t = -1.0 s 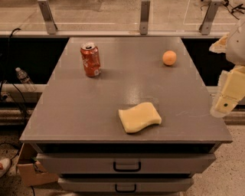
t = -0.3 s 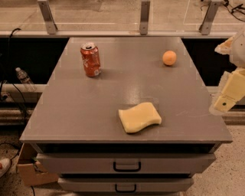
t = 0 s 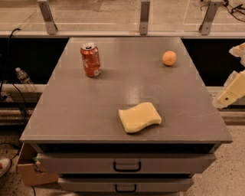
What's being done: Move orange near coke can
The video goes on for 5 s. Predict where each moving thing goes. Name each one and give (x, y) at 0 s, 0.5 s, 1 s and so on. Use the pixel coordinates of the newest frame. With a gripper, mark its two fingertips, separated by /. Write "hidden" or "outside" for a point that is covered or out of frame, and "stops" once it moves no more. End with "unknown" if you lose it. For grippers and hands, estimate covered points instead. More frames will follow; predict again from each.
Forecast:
robot gripper: (216, 104)/(230, 51) (208, 90)/(233, 49) (207, 87)/(233, 47) (198, 80)/(216, 54) (189, 73)/(200, 61) (183, 71)/(193, 60) (177, 69)/(187, 57) (172, 69)/(182, 57) (168, 69)/(177, 57) (167, 66)/(171, 55) (166, 61)/(169, 52)

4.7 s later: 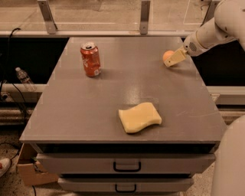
orange: (169, 58) (169, 52) (168, 47) (167, 43) (158, 47) (137, 58) (124, 63) (115, 66) (106, 69) (106, 70) (106, 71)
robot gripper: (167, 64)/(170, 55) (166, 59)/(169, 50) (166, 55)/(168, 45) (166, 51)/(167, 42) (157, 56)/(158, 46) (138, 67)/(137, 57) (126, 72)/(124, 62) (117, 74)/(115, 65) (109, 77)/(107, 67) (109, 78)/(107, 68) (108, 79)/(106, 68)

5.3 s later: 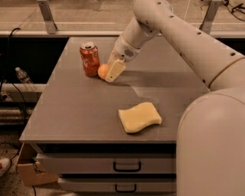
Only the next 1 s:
robot gripper: (108, 80)/(106, 68) (111, 83)/(109, 60) (114, 85)/(113, 51)

